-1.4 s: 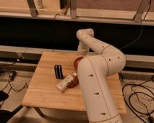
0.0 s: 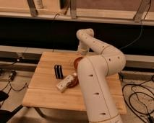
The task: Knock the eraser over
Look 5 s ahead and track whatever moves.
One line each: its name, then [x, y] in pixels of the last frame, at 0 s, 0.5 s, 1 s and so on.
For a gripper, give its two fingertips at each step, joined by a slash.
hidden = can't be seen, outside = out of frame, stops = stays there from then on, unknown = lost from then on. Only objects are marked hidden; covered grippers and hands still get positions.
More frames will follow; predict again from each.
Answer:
robot's right gripper: [78, 57]/[87, 65] [80, 60]/[85, 64] [82, 61]/[83, 62] [84, 65]/[84, 65] [84, 65]/[84, 65] [83, 65]/[84, 65] [82, 63]/[83, 63] [82, 63]/[83, 64] [82, 63]/[83, 64] [81, 63]/[82, 63] [68, 60]/[69, 60]

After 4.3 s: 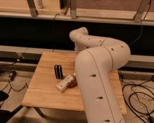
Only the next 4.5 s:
black and white striped eraser: [58, 72] [58, 72] [58, 72] [58, 72] [58, 72] [58, 72] [59, 72] [59, 72] [59, 71] [61, 68]
robot's right gripper: [82, 63]/[83, 64] [73, 60]/[73, 61] [63, 60]/[64, 61] [61, 66]/[62, 66] [61, 72]/[62, 73] [60, 76]/[61, 76] [57, 77]/[58, 77] [53, 76]/[54, 76] [61, 69]/[62, 69] [64, 58]/[65, 58]

